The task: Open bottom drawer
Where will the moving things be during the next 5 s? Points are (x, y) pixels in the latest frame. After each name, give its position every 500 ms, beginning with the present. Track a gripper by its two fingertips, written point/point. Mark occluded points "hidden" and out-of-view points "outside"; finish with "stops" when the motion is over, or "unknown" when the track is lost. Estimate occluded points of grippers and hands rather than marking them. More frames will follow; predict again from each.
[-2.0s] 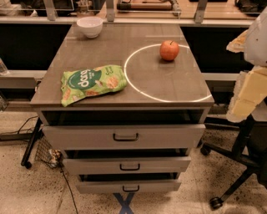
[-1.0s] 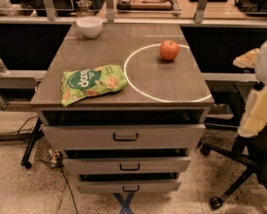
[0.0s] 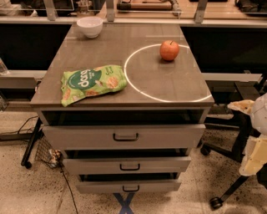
robot gripper with yellow fingers: (229, 106)/(244, 173) (225, 120)/(238, 186) (218, 138)/(230, 199) (214, 144)/(225, 203) (210, 150)/(220, 208) (200, 161)/(211, 212) (193, 169)/(203, 212) (191, 173)/(202, 212) (188, 176)/(199, 212) (184, 178)/(194, 212) (176, 181)/(187, 212)

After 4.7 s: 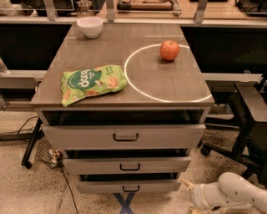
gray bottom drawer: (129, 182) (129, 182) (129, 182) (129, 182) (129, 182) (129, 182) (129, 182) (129, 183) (128, 185) (128, 189) (128, 192)
robot gripper with yellow fingers: (181, 180)/(191, 212) (174, 181)/(185, 212) (169, 181)/(179, 212) (166, 181)/(175, 212) (165, 179)/(170, 212) (164, 177)/(165, 212) (163, 176)/(163, 211) (162, 177)/(159, 207) (161, 183)/(158, 204) (160, 190)/(158, 203) (160, 197)/(159, 206)

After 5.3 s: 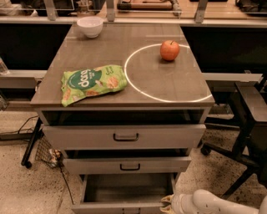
gray bottom drawer: (129, 194) (129, 196) (129, 196) (129, 196) (129, 196) (129, 196) (129, 196) (129, 197) (129, 198) (129, 200) (129, 201)
robot gripper with yellow fingers: (161, 200)/(160, 209) (163, 205)/(162, 212) (165, 205)/(164, 212) (165, 204)/(164, 212) (165, 204)/(163, 212) (164, 202)/(163, 212) (164, 201)/(162, 212) (164, 203)/(162, 212) (163, 206)/(162, 212) (167, 204)/(166, 212) (171, 201)/(169, 212)

